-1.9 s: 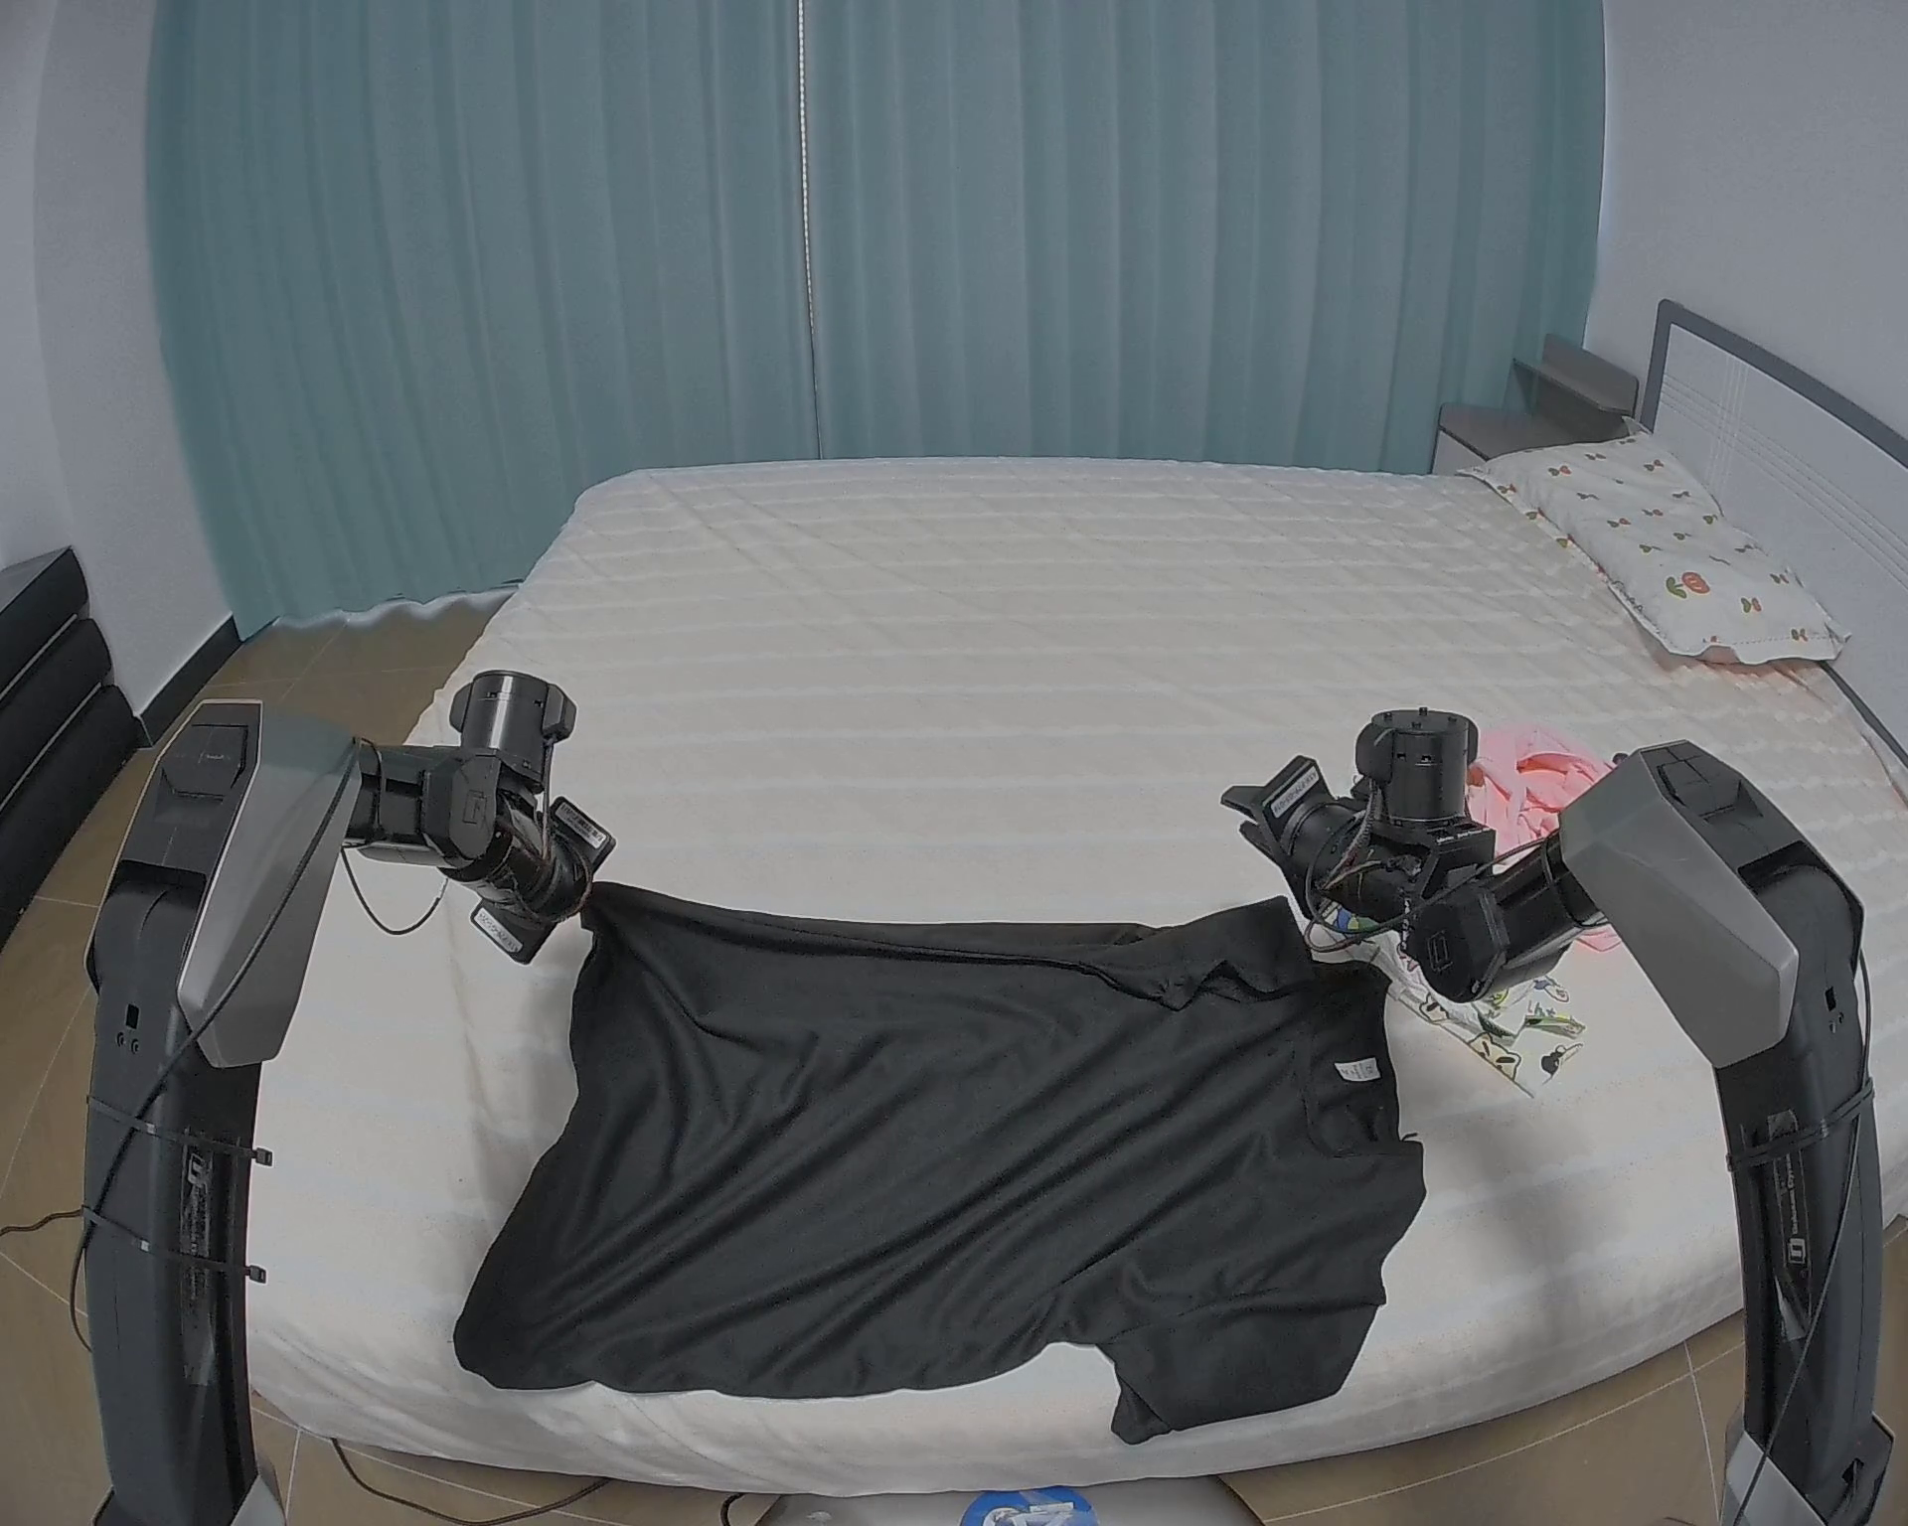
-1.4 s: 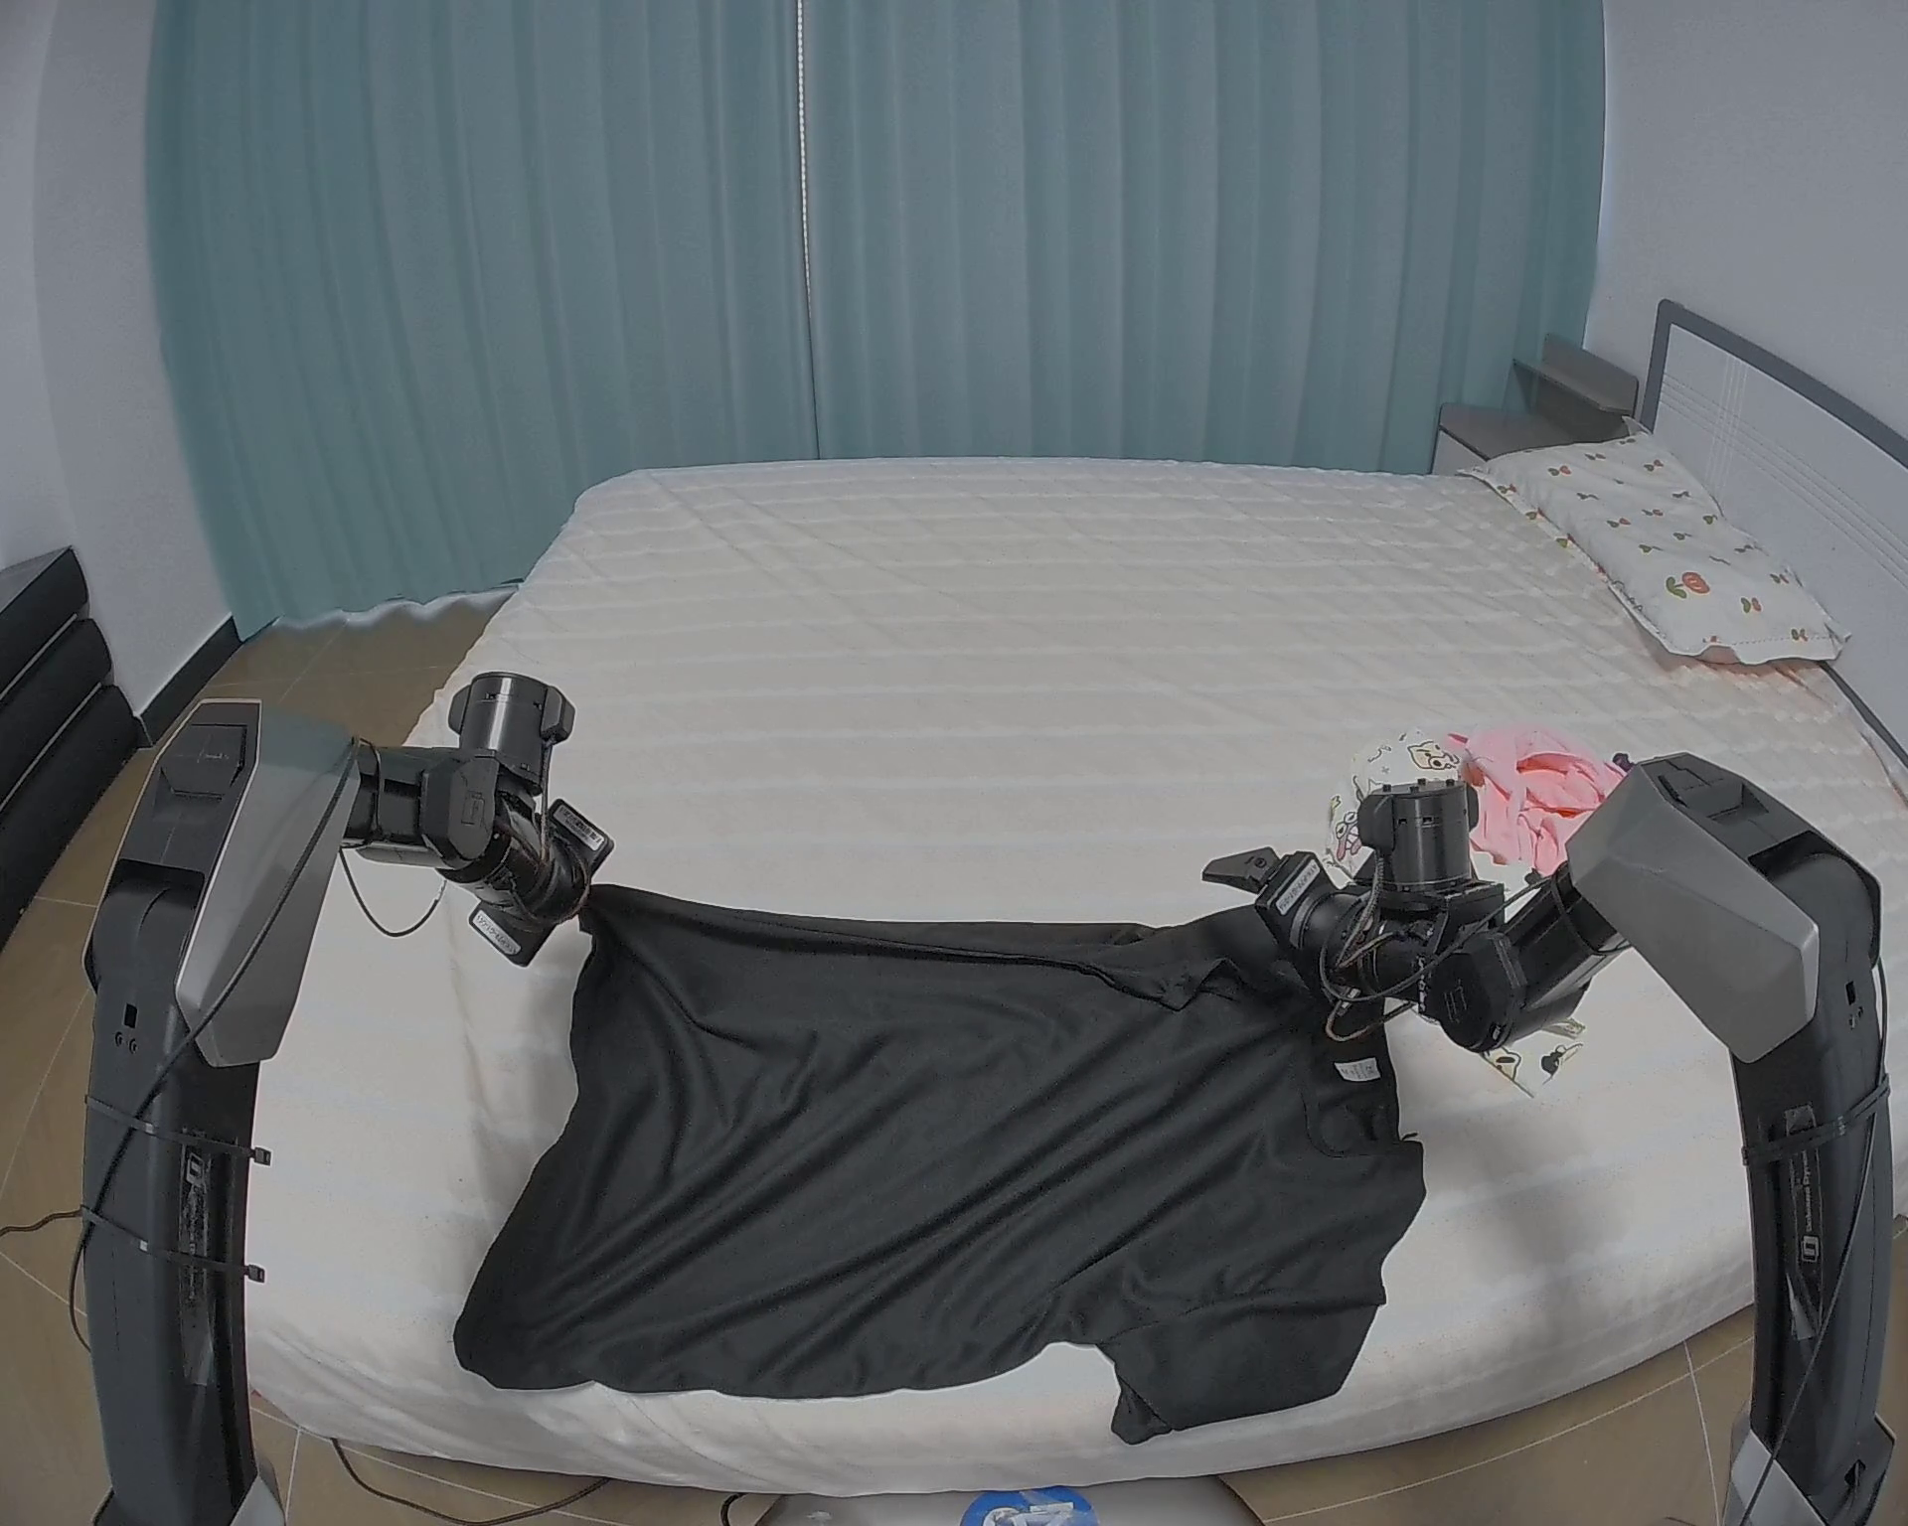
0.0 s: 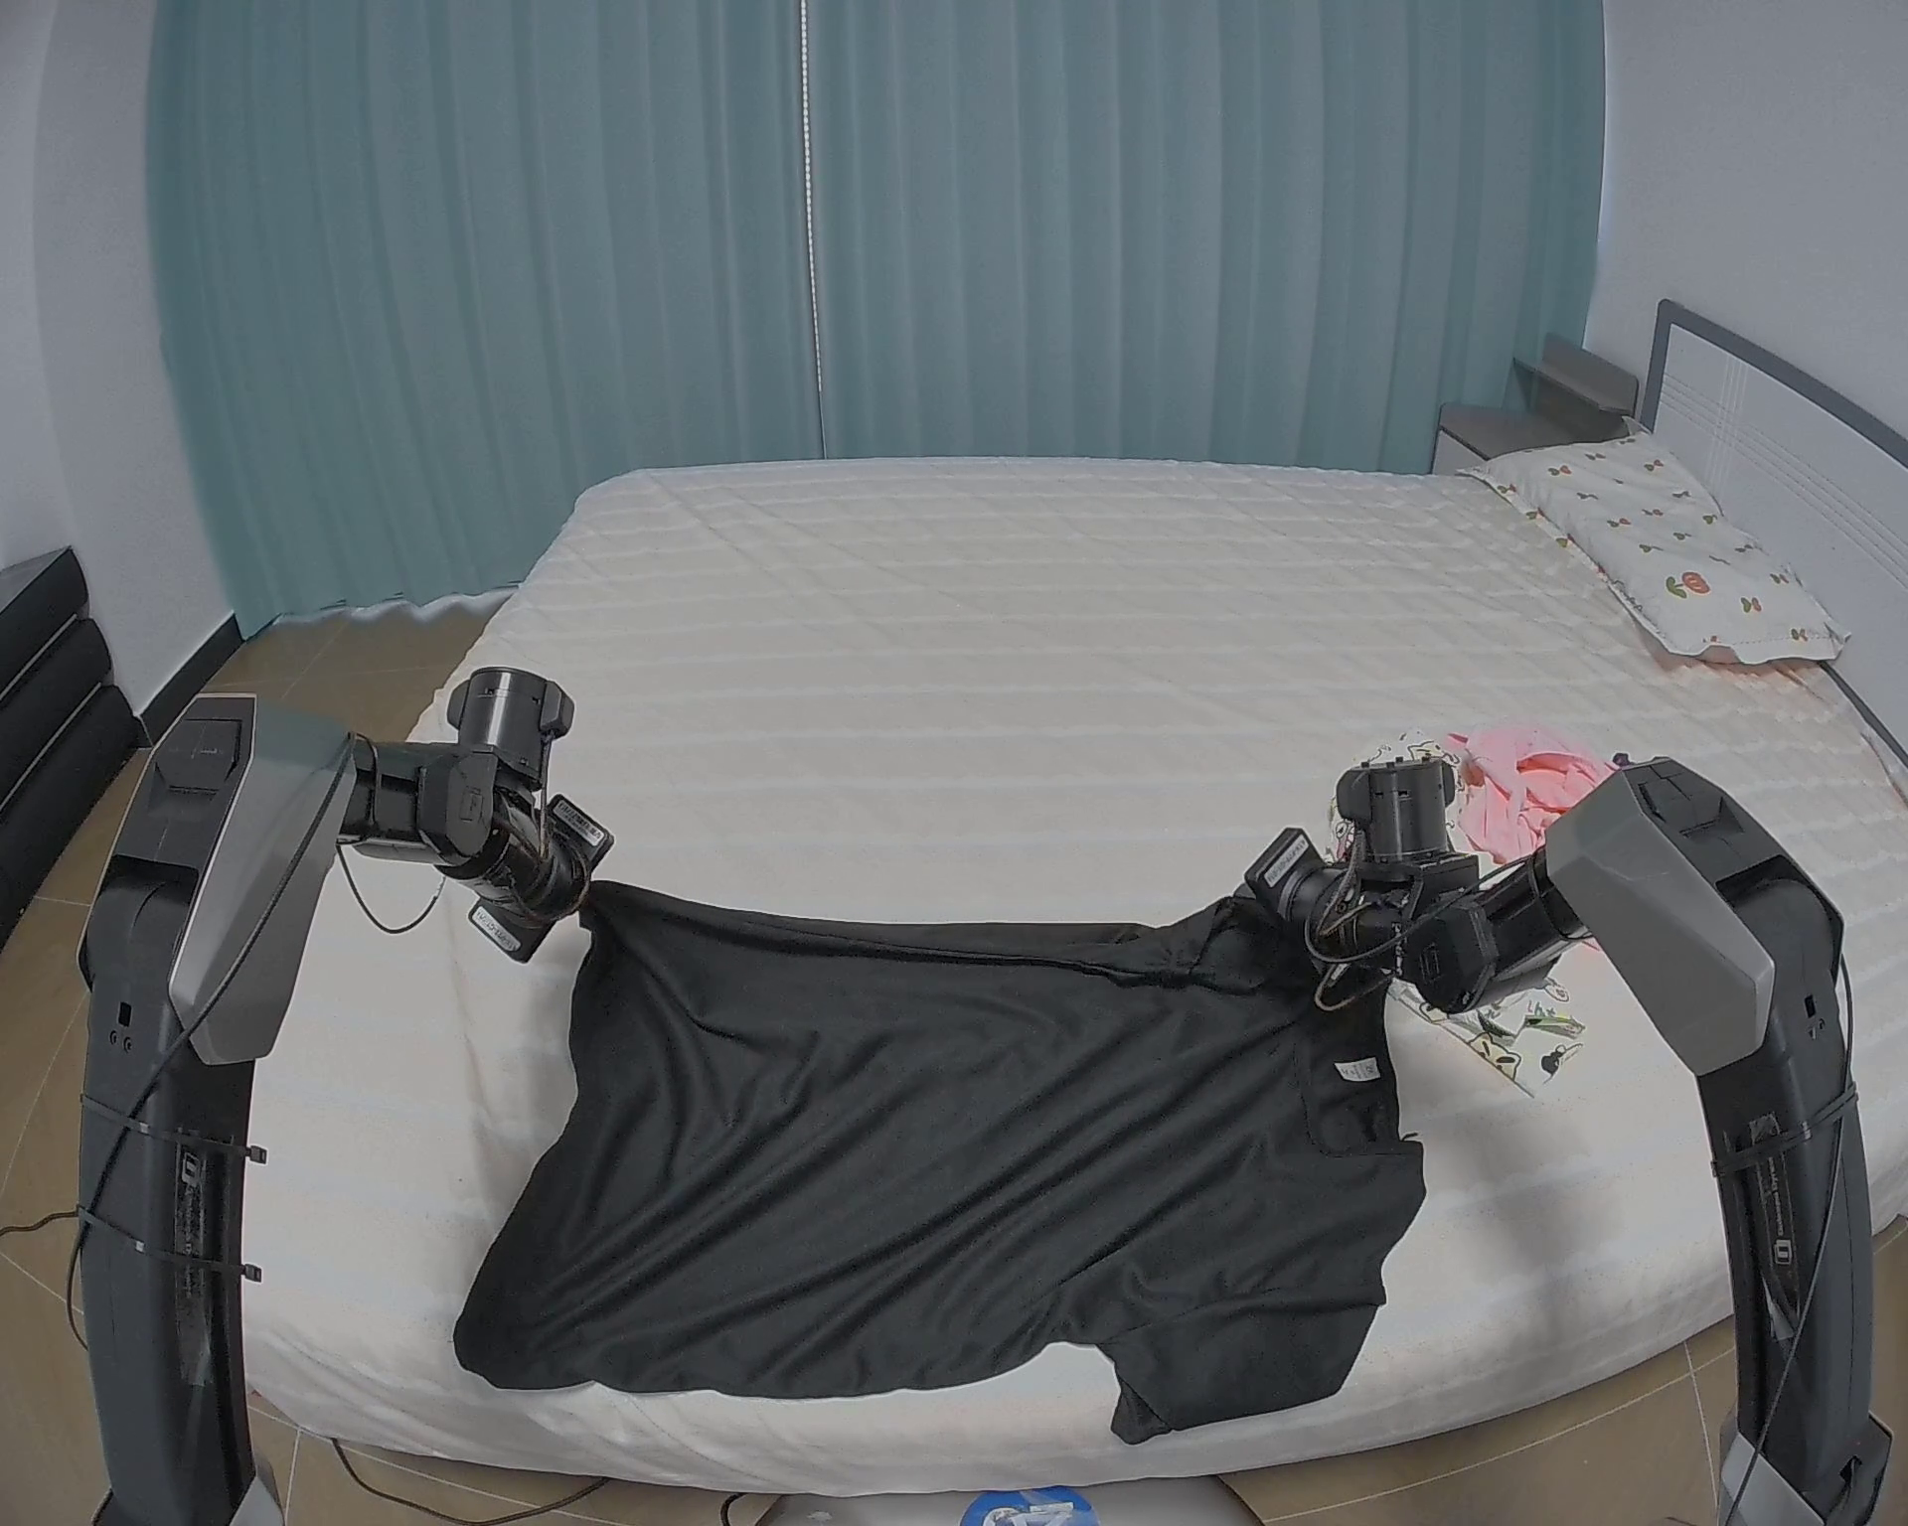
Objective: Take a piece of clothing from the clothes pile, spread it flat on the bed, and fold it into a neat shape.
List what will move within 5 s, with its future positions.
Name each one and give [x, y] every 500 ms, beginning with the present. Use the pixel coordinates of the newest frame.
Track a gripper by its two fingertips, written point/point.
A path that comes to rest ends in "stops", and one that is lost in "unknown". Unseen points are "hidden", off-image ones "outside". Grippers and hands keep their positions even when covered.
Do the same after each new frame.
black T-shirt: [954, 1150] [956, 1145] [959, 1141] [960, 1139] [960, 1139] [960, 1137] [960, 1135] [960, 1135] [960, 1132] [962, 1115] [963, 1082]
robot's left gripper: [577, 902]/[581, 896] [586, 902]/[590, 896] [595, 920]/[600, 915] [594, 923]/[598, 918] [581, 924]/[585, 919] [586, 910]/[591, 905] [581, 896]/[585, 890] [575, 900]/[579, 895] [574, 896]/[578, 891] [564, 890]/[569, 884] [565, 841]/[568, 835]
robot's right gripper: [1244, 866]/[1247, 871] [1257, 727]/[1266, 740] [1262, 719]/[1326, 792] [1250, 837]/[1327, 891] [1242, 870]/[1321, 918] [1292, 817]/[1296, 820] [1250, 823]/[1314, 864] [1237, 866]/[1320, 908] [1254, 884]/[1273, 894] [1275, 793]/[1280, 796] [1319, 726]/[1323, 729]

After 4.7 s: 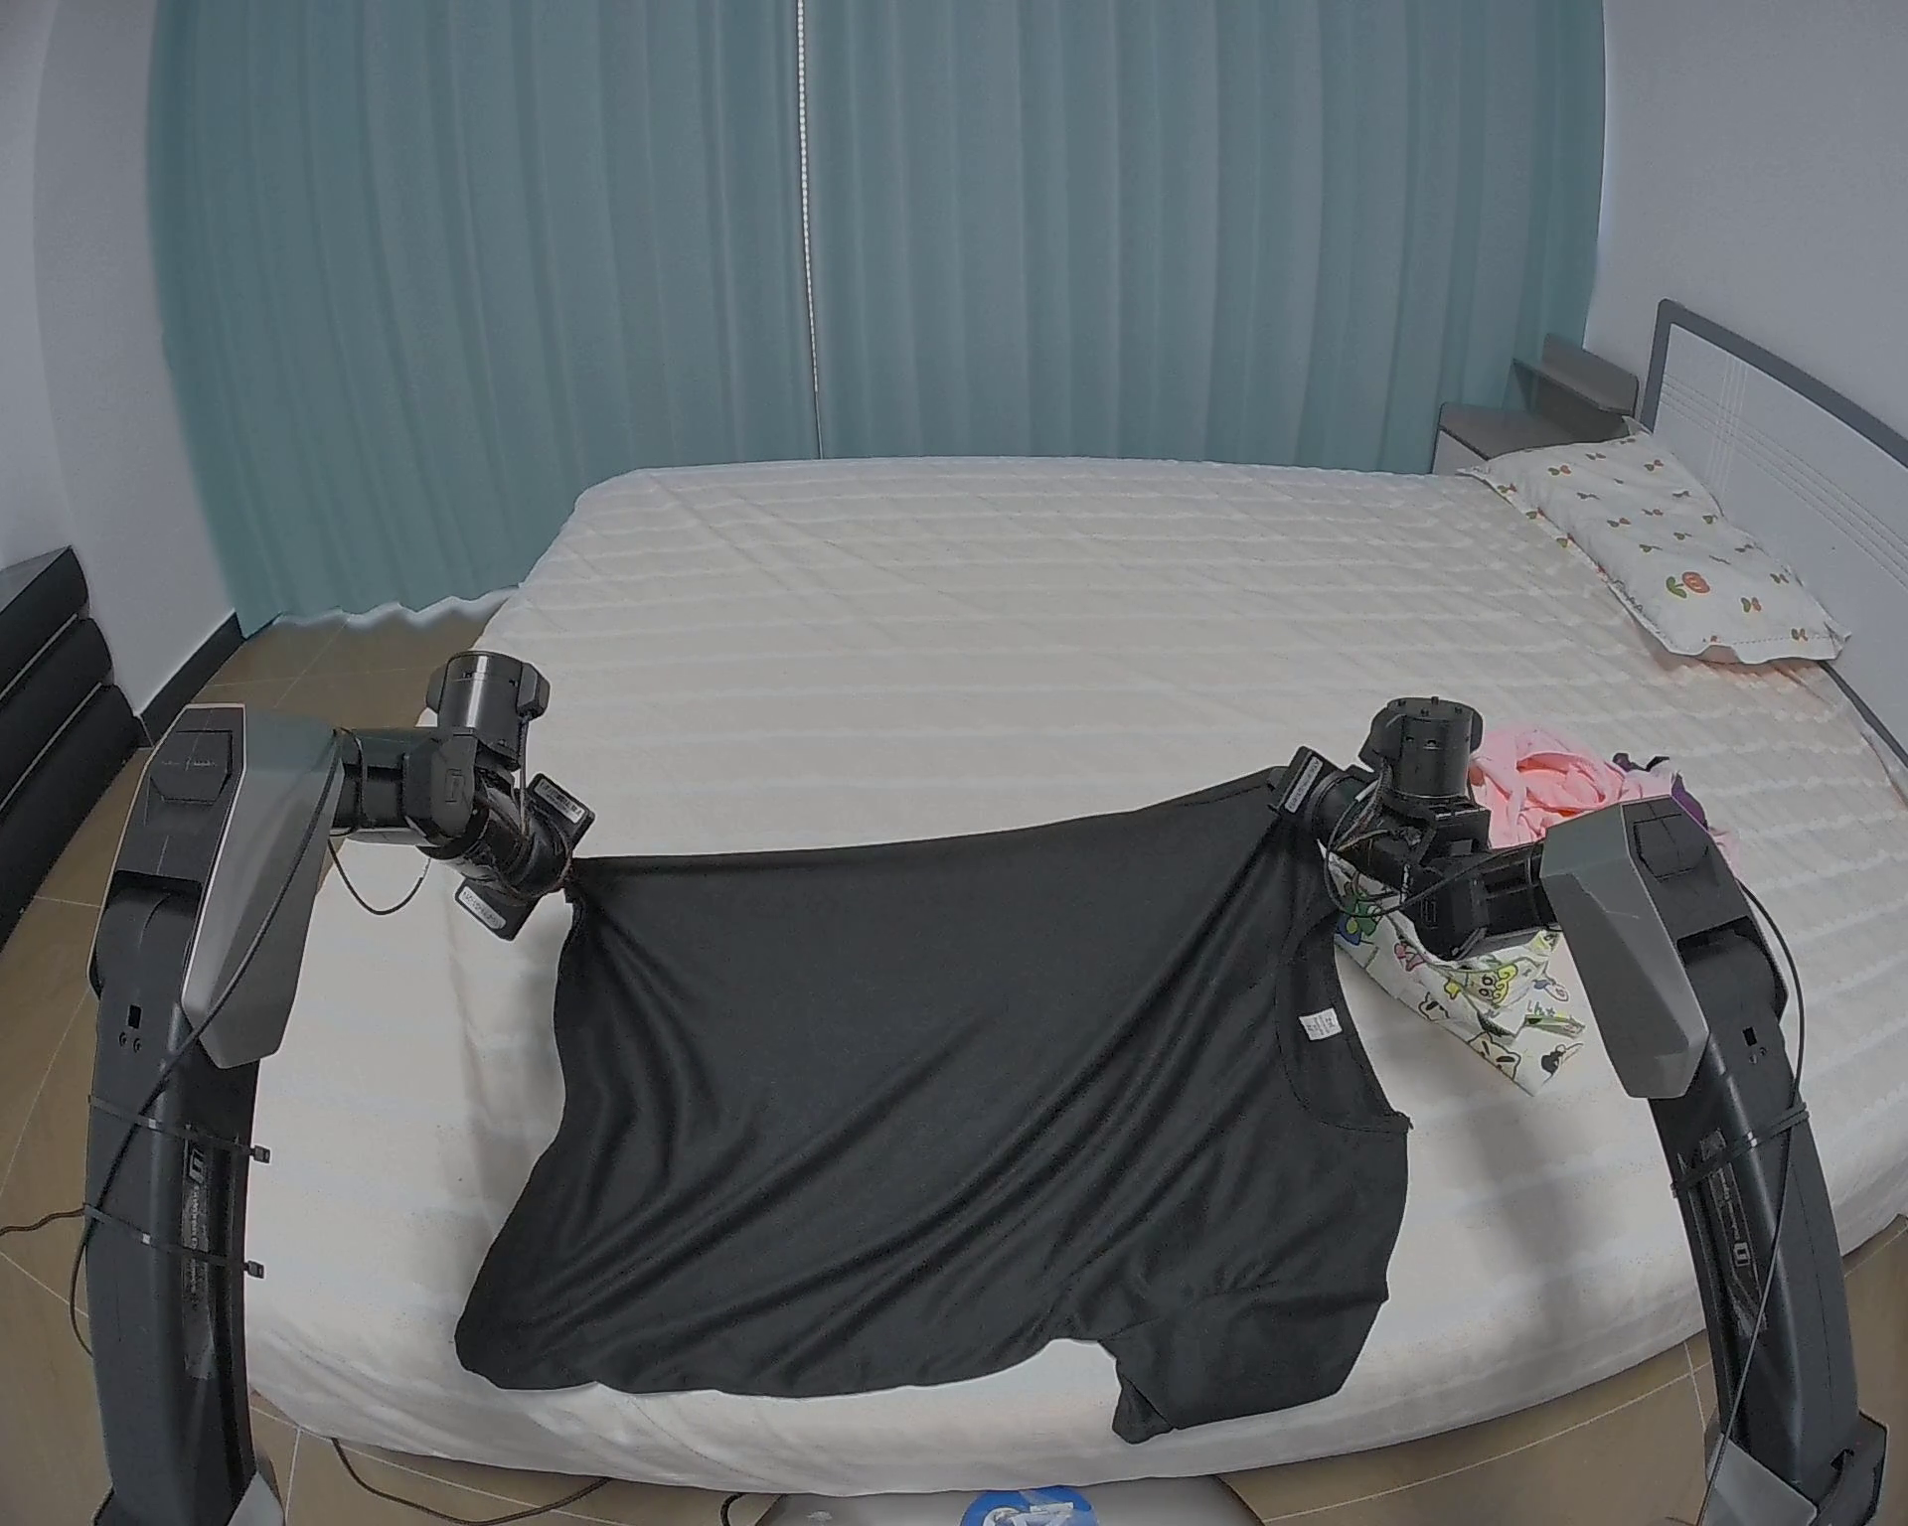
black T-shirt: [963, 1109] [963, 1071] [965, 1078] [969, 1103] [969, 1103] [969, 1050] [969, 1031] [969, 1024] [968, 1019] stops
robot's left gripper: [562, 881]/[566, 875] [564, 813]/[568, 807] [573, 806]/[580, 795] [540, 876]/[601, 778] [525, 945]/[590, 841] [508, 1148]/[582, 1045] [472, 1261]/[567, 1186] [518, 1213]/[551, 1188] [517, 1190]/[522, 1185] [521, 1174]/[525, 1169] [512, 1151]/[516, 1145]
robot's right gripper: [1291, 763]/[1295, 766] [1321, 718]/[1326, 721] [1301, 749]/[1317, 761] [1280, 728]/[1357, 782] [1282, 832]/[1368, 888] [1312, 1030]/[1405, 1085] [1337, 1163]/[1422, 1220] [1328, 1197]/[1413, 1250] [1312, 1184]/[1397, 1237] [1298, 1148]/[1347, 1172] [1316, 1046]/[1321, 1049]

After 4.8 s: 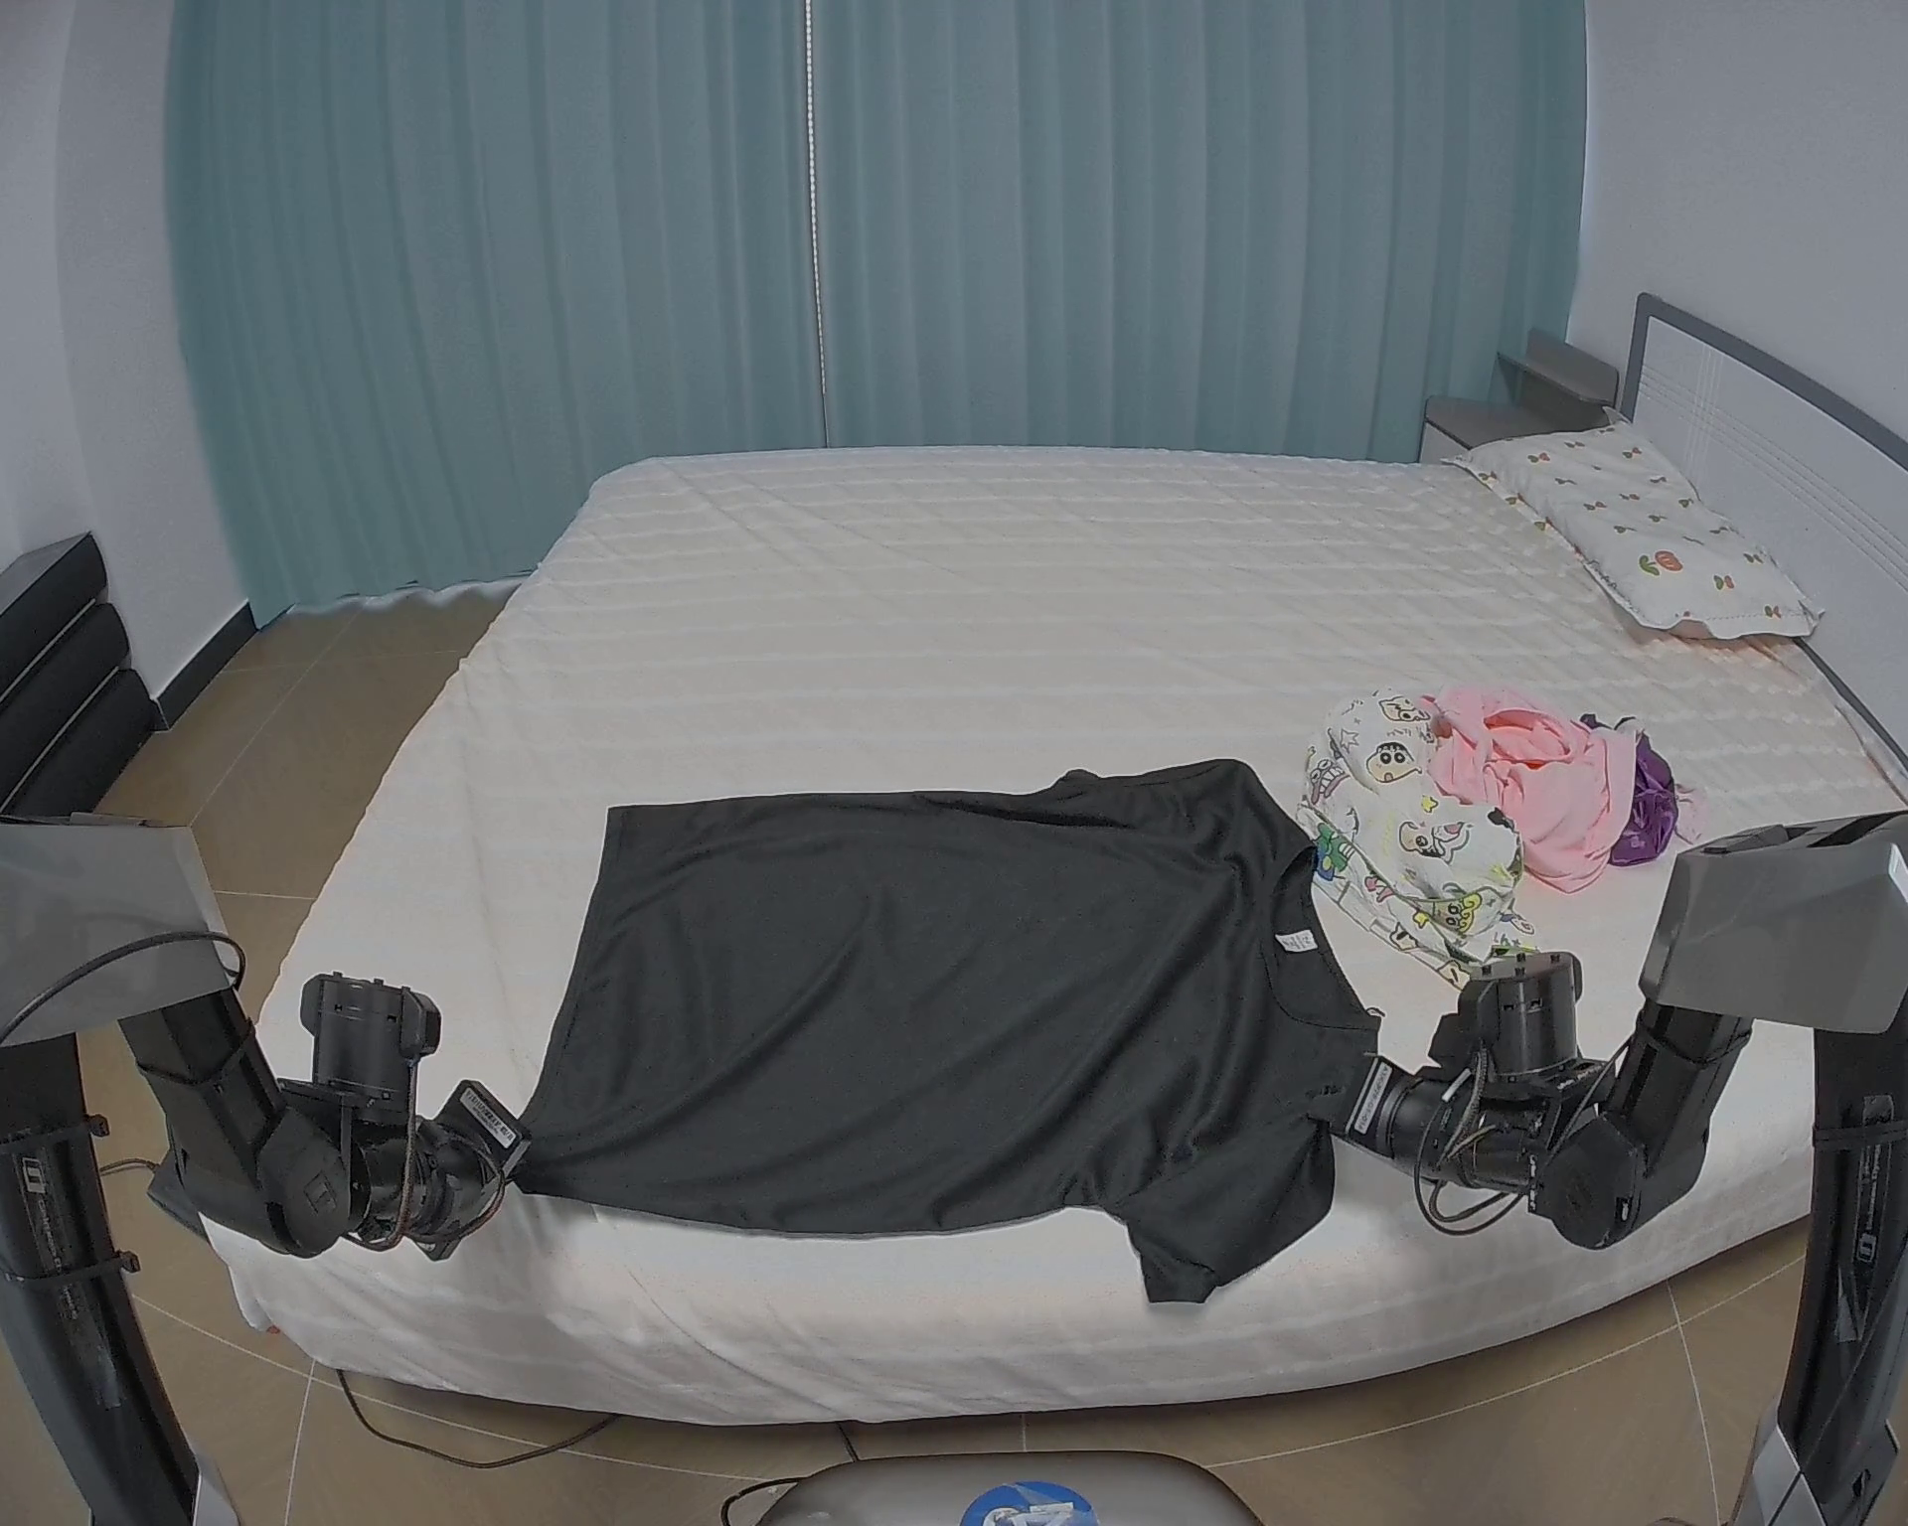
robot's left gripper: [515, 1166]/[519, 1161] [512, 1142]/[516, 1136] [514, 1147]/[518, 1141] [514, 1148]/[518, 1142] [513, 1148]/[517, 1143] [508, 1188]/[512, 1182] [507, 1257]/[513, 1252] [517, 1263]/[523, 1258] [519, 1255]/[525, 1251] stops
robot's right gripper: [1318, 1088]/[1323, 1090] [1288, 994]/[1301, 1002] [1291, 968]/[1361, 1027] [1257, 1073]/[1327, 1105] [1288, 1080]/[1292, 1082] [1398, 1159]/[1403, 1161] [1426, 1192]/[1471, 1202] [1373, 1123]/[1464, 1152] [1367, 1083]/[1385, 1089] [1370, 1022]/[1375, 1024] [1327, 1074]/[1420, 1101]

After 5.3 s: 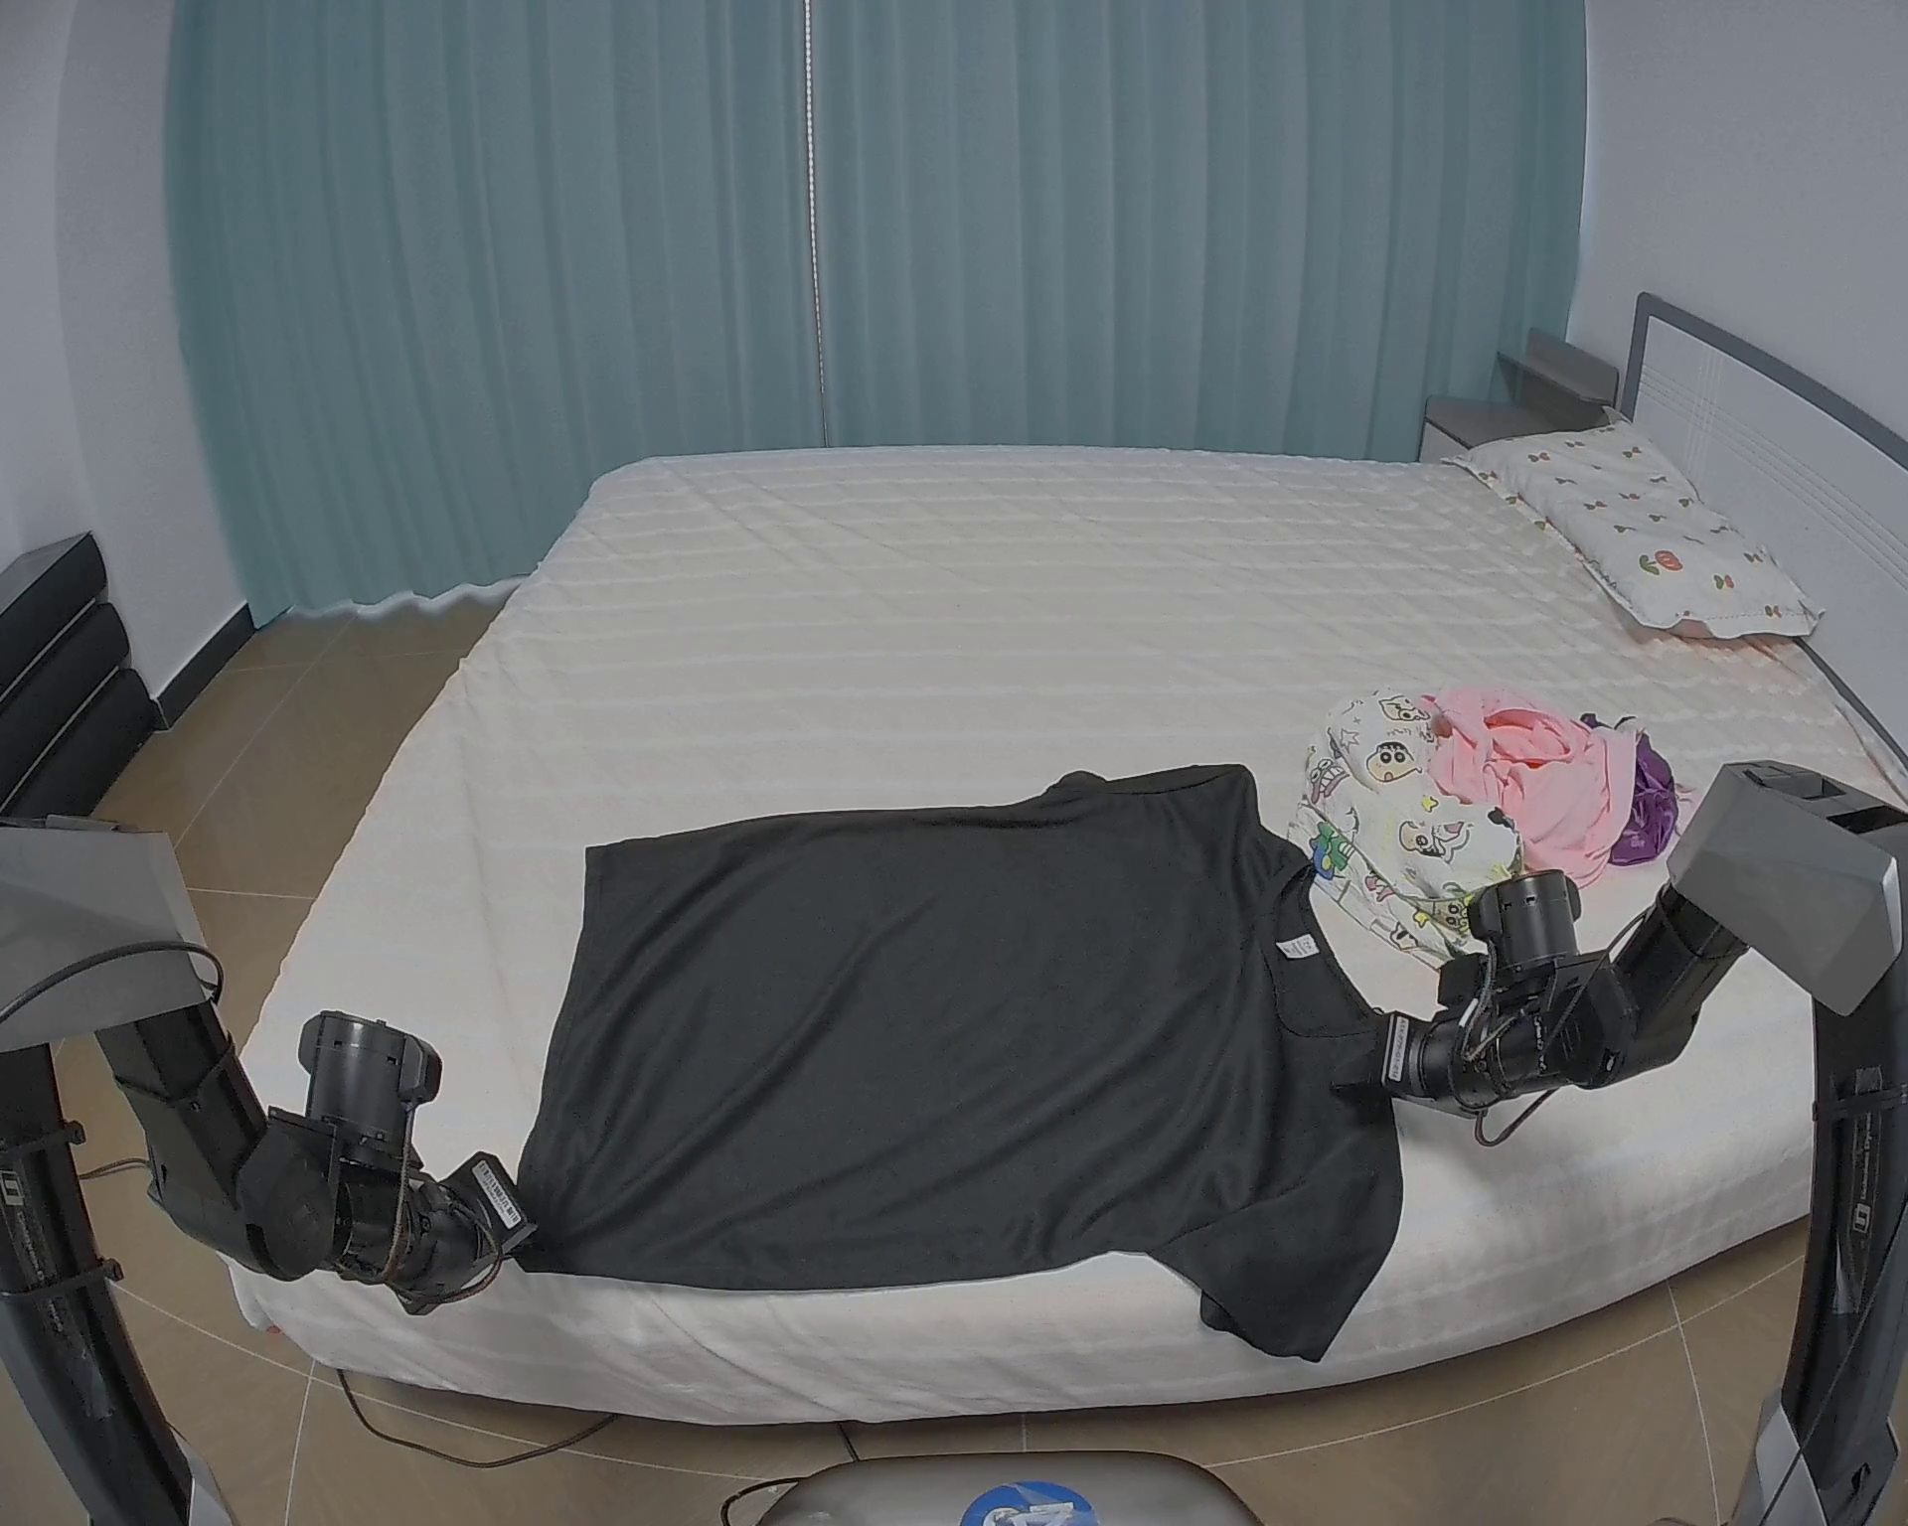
robot's left gripper: [519, 1244]/[525, 1240] [519, 1243]/[524, 1238] [518, 1232]/[524, 1228] [523, 1230]/[528, 1225] [521, 1230]/[526, 1225] [521, 1230]/[526, 1225] [520, 1232]/[525, 1227] [519, 1233]/[525, 1229] [519, 1233]/[525, 1228] [519, 1230]/[524, 1225] [496, 1191]/[501, 1186]
robot's right gripper: [1346, 1063]/[1365, 1069] [1337, 947]/[1342, 949] [1311, 973]/[1395, 1005] [1339, 1163]/[1428, 1191] [1289, 1222]/[1388, 1244] [1337, 1242]/[1355, 1247] [1388, 1243]/[1393, 1245] [1319, 1130]/[1407, 1163] [1306, 1118]/[1354, 1133] [1355, 1120]/[1359, 1122] [1414, 1112]/[1418, 1113]

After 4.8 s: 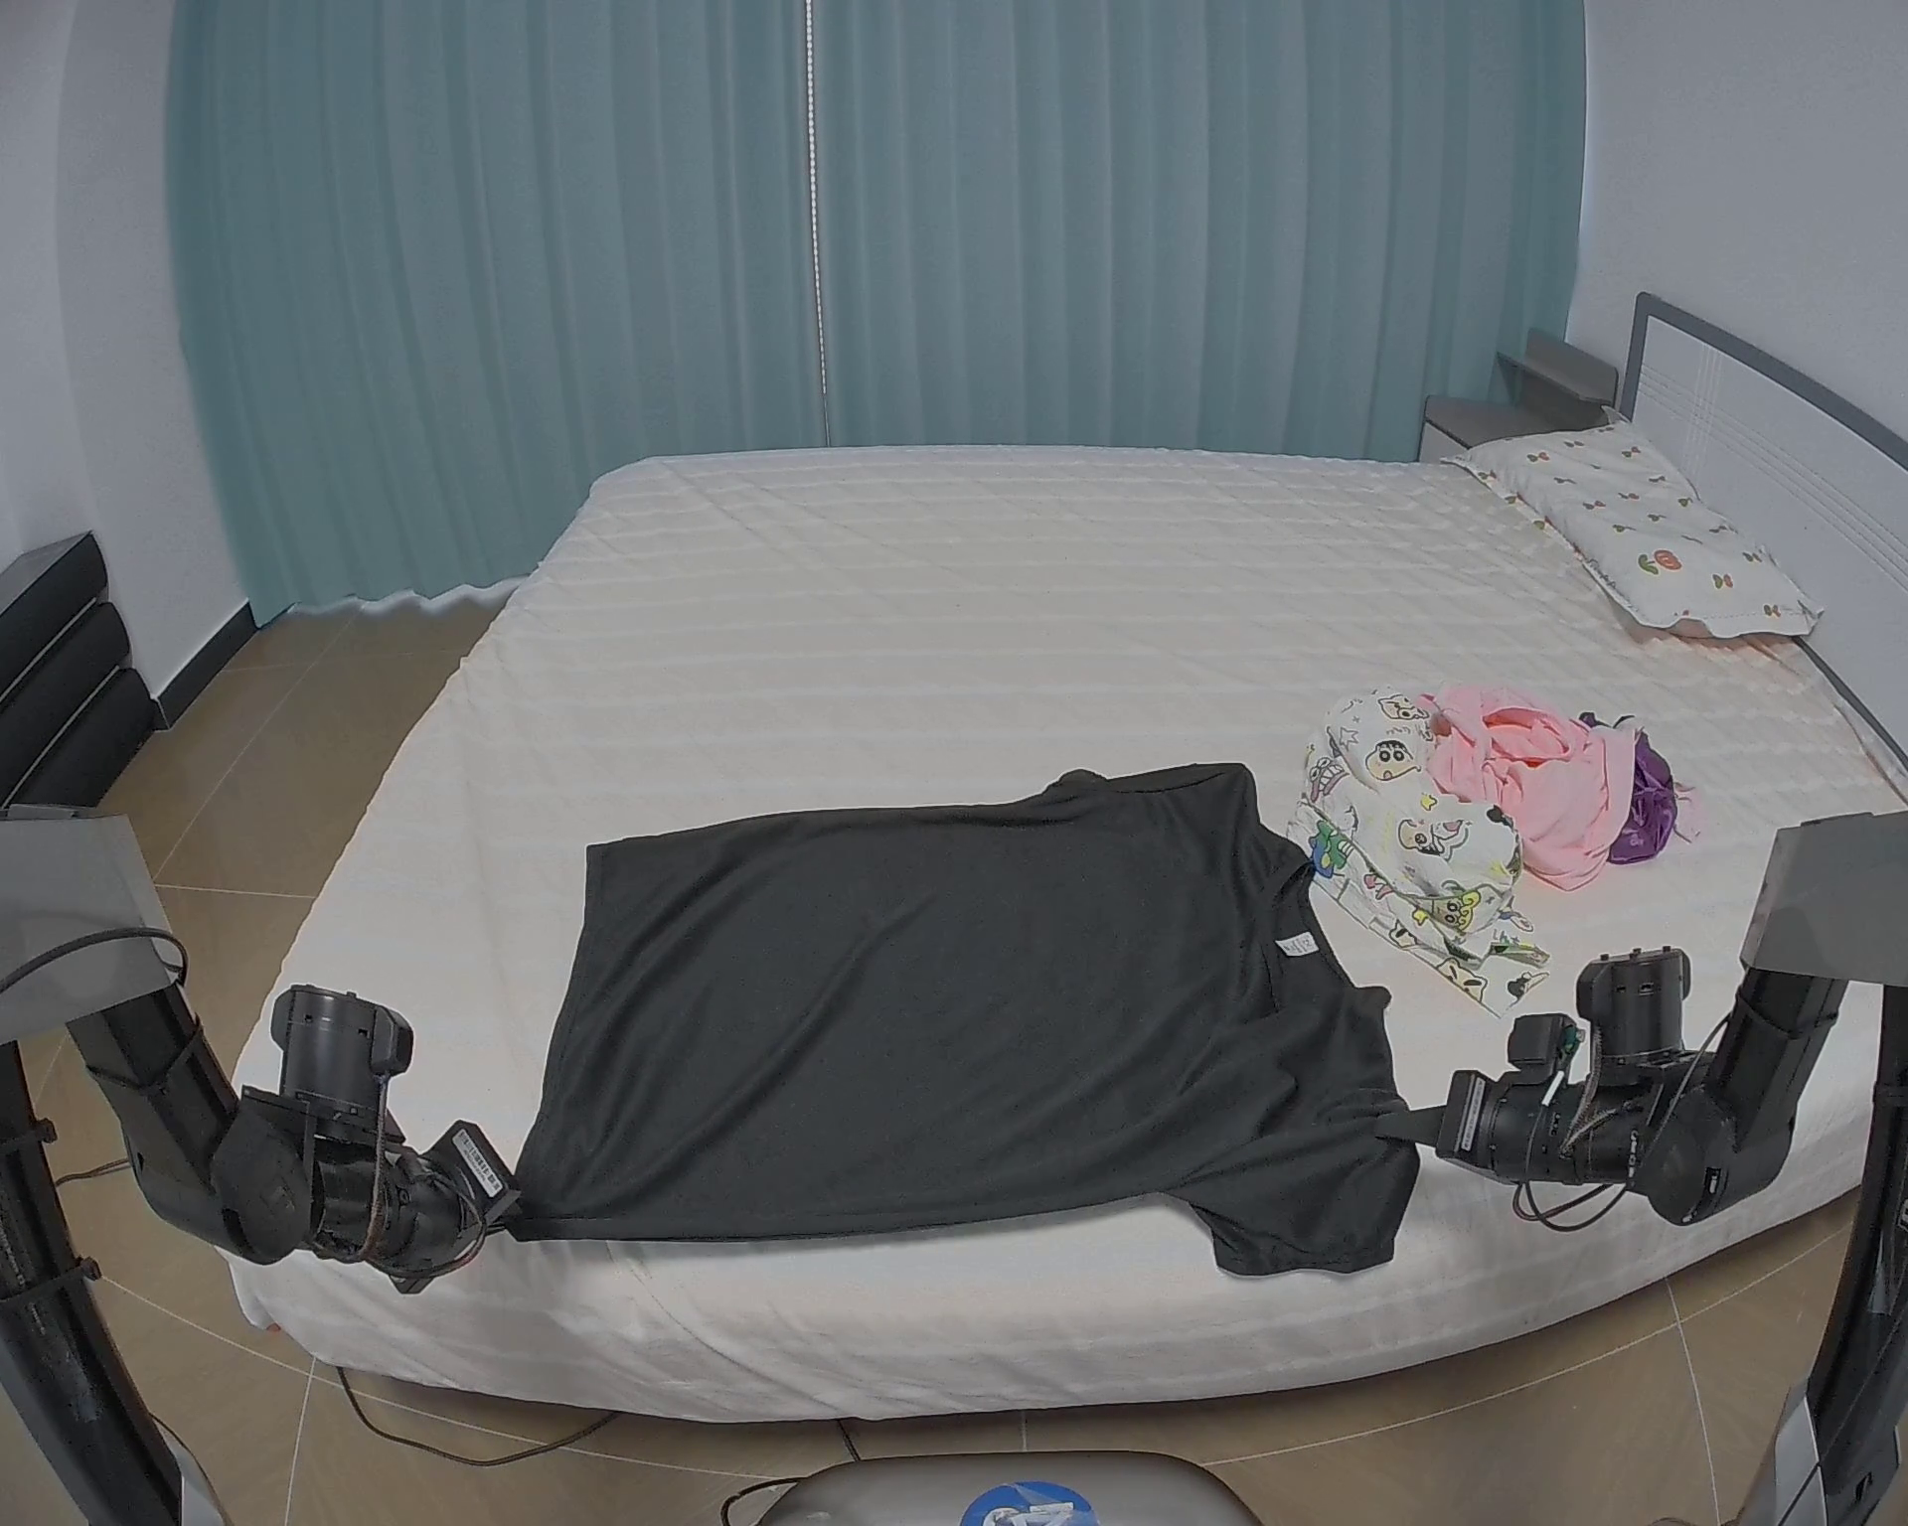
black T-shirt: [975, 1019] [979, 1044] [983, 1069] [987, 1094] [993, 1100] [990, 1064] stops
robot's left gripper: [509, 1212]/[514, 1207] [474, 1173]/[479, 1168] [454, 1198]/[460, 1193] [427, 1253]/[434, 1250] [424, 1303]/[431, 1301] [443, 1195]/[450, 1192] [492, 1142]/[498, 1139] [520, 1105]/[526, 1102] [537, 1093]/[543, 1089] [545, 1103]/[559, 1094] [500, 1118]/[594, 1038]
robot's right gripper: [1390, 1114]/[1394, 1115] [1449, 1127]/[1452, 1128] [1477, 1190]/[1480, 1190] [1487, 1261]/[1490, 1261] [1501, 1237]/[1504, 1236] [1480, 1139]/[1483, 1138] [1436, 1102]/[1439, 1102] [1408, 1072]/[1411, 1072] [1372, 1051]/[1376, 1051] [1349, 1046]/[1361, 1046] [1356, 962]/[1423, 1012]

